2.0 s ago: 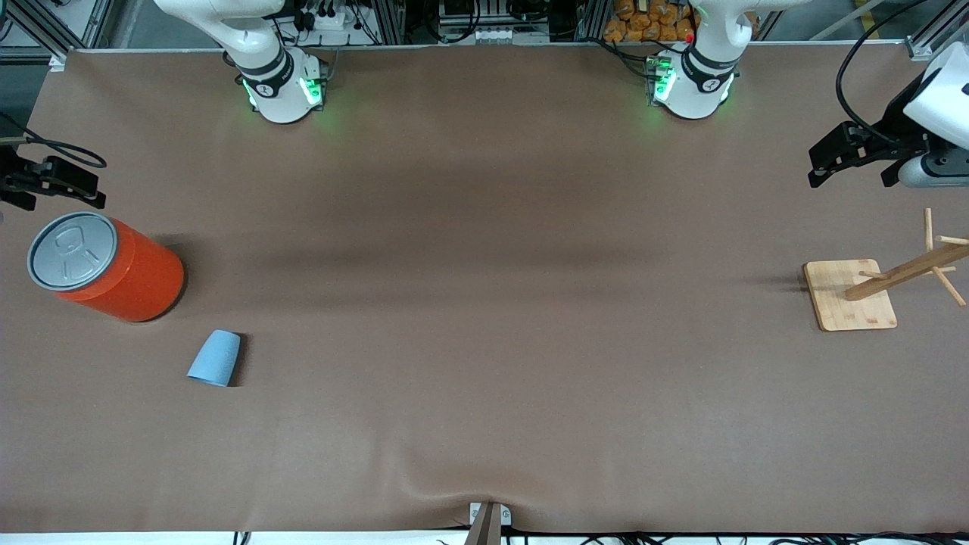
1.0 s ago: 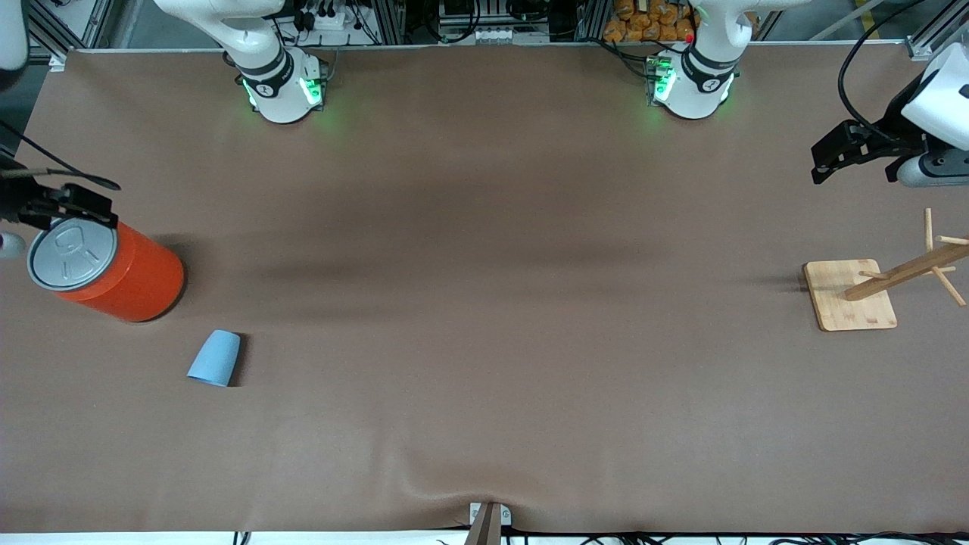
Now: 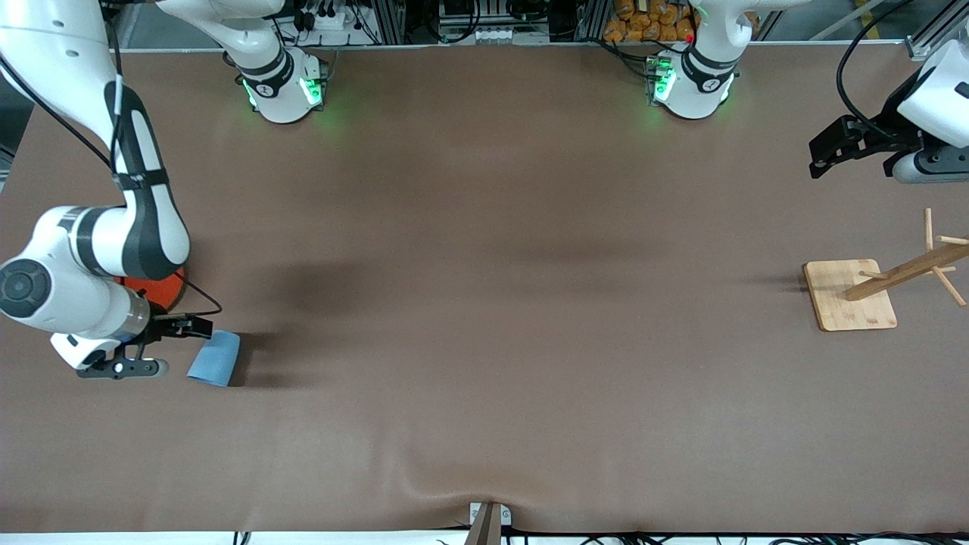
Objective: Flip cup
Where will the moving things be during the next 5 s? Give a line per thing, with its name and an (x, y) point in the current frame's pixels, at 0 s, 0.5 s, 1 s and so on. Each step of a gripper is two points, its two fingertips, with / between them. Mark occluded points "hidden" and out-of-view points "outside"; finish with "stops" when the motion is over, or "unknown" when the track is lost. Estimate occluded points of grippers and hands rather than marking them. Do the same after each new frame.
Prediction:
light blue cup: (215, 359) (215, 359) (216, 361) (239, 366) (336, 333) (435, 296) (462, 292) (462, 302) (462, 309) stops
robot's left gripper: (815, 174)/(882, 171) (820, 171)/(888, 168) (820, 171)/(889, 168) (818, 170)/(887, 168) (819, 169)/(889, 167) (824, 169)/(894, 166) (822, 168)/(891, 165) (743, 191)/(801, 195) (618, 265)/(656, 266) (520, 288)/(553, 285) (501, 313)/(527, 311)
robot's right gripper: (160, 336)/(206, 335) (192, 353)/(233, 354) (201, 357)/(234, 358) (209, 369)/(243, 353) (312, 343)/(328, 310) (436, 305)/(435, 273) (460, 308)/(455, 273) (424, 299)/(435, 258) (272, 308)/(318, 279) (100, 248)/(159, 235) (32, 192)/(95, 189)

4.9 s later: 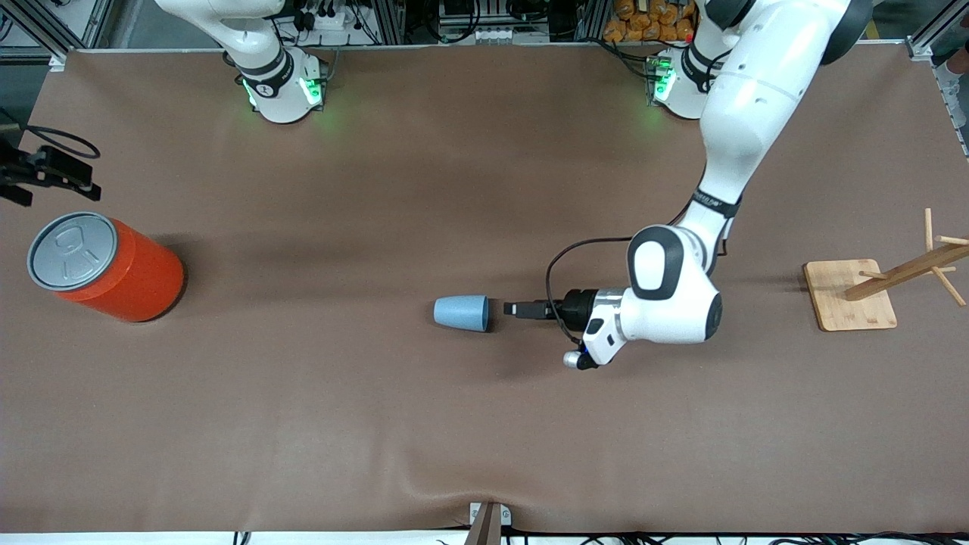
light blue cup: (462, 313) (462, 313) (462, 313) (462, 313) (465, 312) (499, 335) (652, 346) (679, 340) (698, 333) (716, 326) (720, 325)
robot's left gripper: (504, 308)/(531, 306) (482, 314)/(503, 313) (474, 311)/(494, 309) (465, 310)/(482, 309) (459, 310)/(464, 310) (490, 337)/(492, 337) (636, 346)/(638, 346) (705, 334)/(708, 334) (699, 327)/(701, 327) (704, 328)/(715, 326) (734, 323)/(784, 316)

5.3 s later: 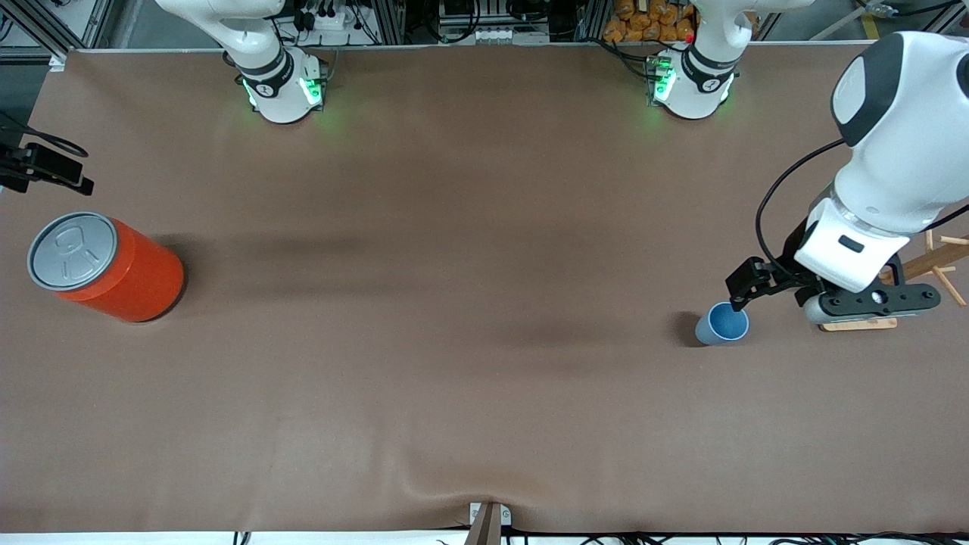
robot's left gripper: (736, 307)/(796, 301) (699, 300)/(759, 299) (669, 291)/(729, 292) (651, 289)/(712, 293) (632, 281)/(694, 287) (625, 288)/(686, 294) (614, 288)/(675, 295) (615, 291)/(676, 298) (608, 295)/(668, 302) stops

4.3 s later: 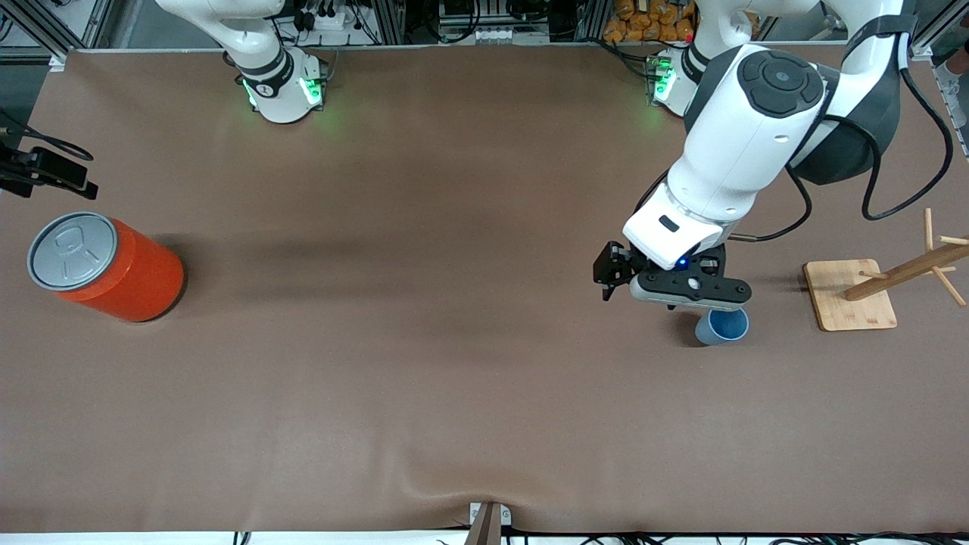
robot's left gripper: (606, 296)/(665, 304) (605, 296)/(665, 304) (598, 293)/(658, 301) (595, 291)/(654, 300) (614, 300)/(678, 308) (644, 282)/(711, 287) (683, 283)/(748, 283) (738, 267)/(803, 259) (780, 227)/(843, 216) (785, 191)/(848, 184) (810, 185)/(873, 182)

